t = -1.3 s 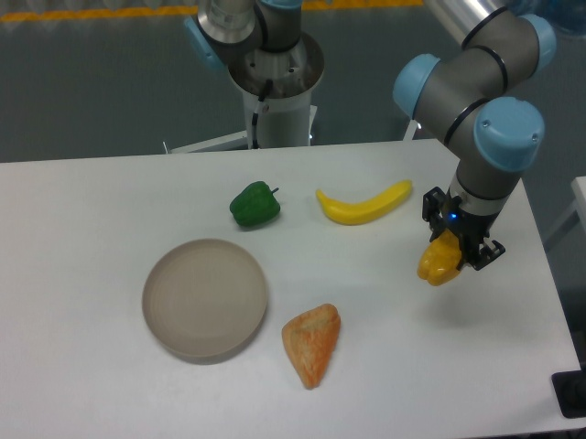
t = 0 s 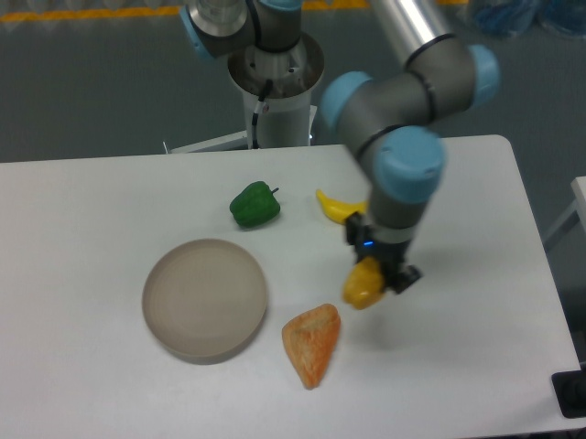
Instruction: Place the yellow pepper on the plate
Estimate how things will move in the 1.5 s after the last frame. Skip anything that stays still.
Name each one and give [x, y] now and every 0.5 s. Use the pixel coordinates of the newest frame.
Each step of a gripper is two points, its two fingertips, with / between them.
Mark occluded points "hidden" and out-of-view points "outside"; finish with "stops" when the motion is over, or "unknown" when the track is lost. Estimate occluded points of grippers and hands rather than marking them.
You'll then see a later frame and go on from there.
yellow pepper: [364, 284] [254, 289] [197, 288] [188, 287]
gripper: [377, 284]/[362, 270] [257, 288]/[244, 271] [204, 289]/[190, 267] [204, 301]/[179, 261]

